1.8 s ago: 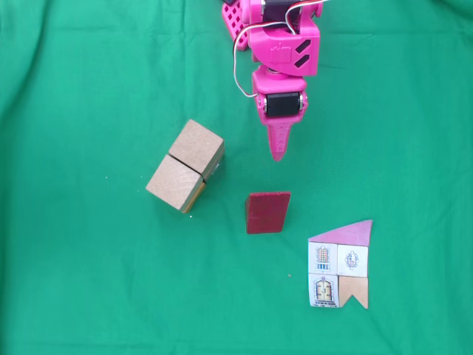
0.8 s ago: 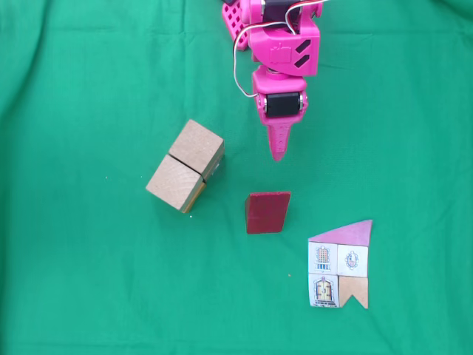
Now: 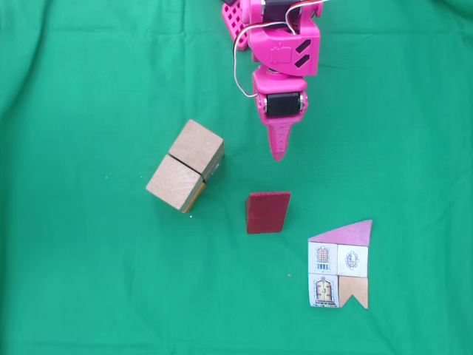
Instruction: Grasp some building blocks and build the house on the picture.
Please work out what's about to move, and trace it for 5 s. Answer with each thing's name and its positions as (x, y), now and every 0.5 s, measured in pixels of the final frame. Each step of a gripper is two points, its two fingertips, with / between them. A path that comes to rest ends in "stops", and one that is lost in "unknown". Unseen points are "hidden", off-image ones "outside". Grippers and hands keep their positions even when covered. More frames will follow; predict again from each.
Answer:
red wedge block: (267, 212) (267, 212) (267, 212) (267, 212) (267, 212) (267, 212) (266, 208) (266, 202) (264, 192) (263, 180) (261, 168)
pink gripper: (276, 158)/(278, 161) (276, 158)/(278, 161) (282, 158)/(283, 160) (288, 167)/(289, 171) (278, 202)/(279, 206) (267, 227)/(267, 232) (266, 219)/(266, 224) (267, 201)/(267, 205) (266, 187)/(267, 191) (264, 177)/(266, 181) (263, 167)/(266, 170)

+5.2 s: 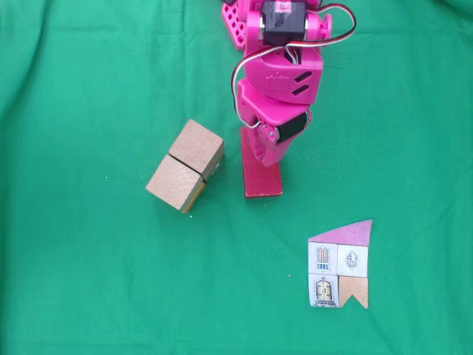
pink gripper: (262, 163)/(266, 166) (259, 158)/(264, 158) (256, 147)/(260, 147) (253, 167)/(259, 166) (253, 168)/(281, 165) (251, 176)/(285, 172) (251, 179)/(285, 175) (247, 181)/(282, 177) (238, 181)/(276, 178) (236, 180)/(291, 176) (237, 177)/(291, 172)

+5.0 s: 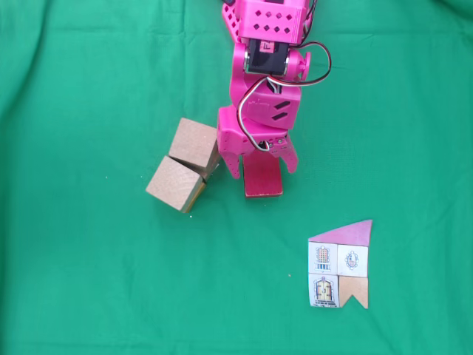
red wedge block: (261, 163) (261, 163) (261, 163) (261, 163) (259, 164) (261, 169) (286, 183) (302, 193) (296, 203) (256, 208) (219, 195)
pink gripper: (237, 177)/(291, 172) (236, 178)/(290, 174) (237, 182)/(290, 176) (236, 192)/(289, 186) (237, 192)/(284, 187) (244, 194)/(285, 189) (271, 204)/(315, 194) (288, 210)/(337, 196) (279, 212)/(333, 200) (229, 205)/(292, 208) (190, 193)/(251, 205)

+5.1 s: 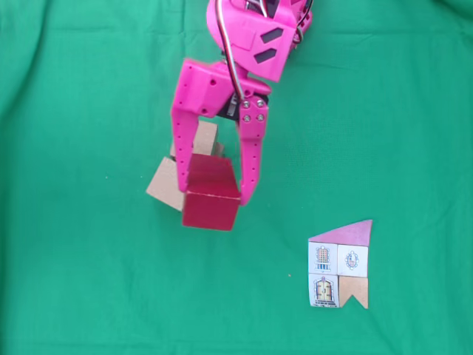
red wedge block: (211, 192) (201, 173) (187, 167) (187, 161) (179, 159) (176, 158) (176, 158) (177, 159) (177, 159) stops
pink gripper: (183, 191)/(243, 204) (172, 183)/(229, 197) (156, 179)/(211, 195) (157, 173)/(211, 190) (148, 168)/(200, 187) (142, 167)/(193, 188) (141, 167)/(191, 190) (142, 168)/(191, 191) (143, 169)/(191, 191) (143, 169)/(193, 192) (143, 169)/(197, 195)

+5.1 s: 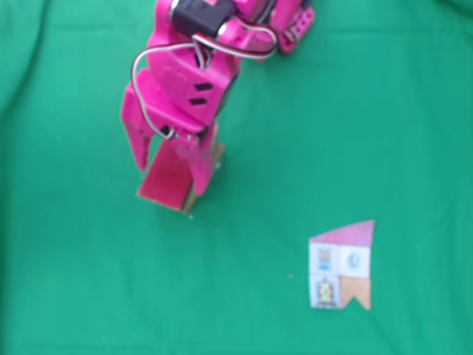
pink gripper: (143, 169)/(198, 195) (139, 161)/(198, 188) (154, 139)/(212, 165) (169, 117)/(227, 143) (196, 118)/(252, 137) (200, 118)/(257, 135) (200, 117)/(239, 131) (221, 124)/(247, 130) (228, 126)/(252, 130) (230, 118)/(254, 122) (229, 113)/(253, 117)

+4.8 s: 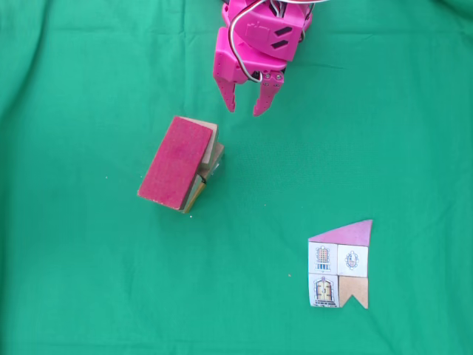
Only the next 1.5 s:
pink gripper: (232, 112)/(256, 115) (225, 115)/(249, 120) (218, 119)/(241, 125) (211, 122)/(234, 130)

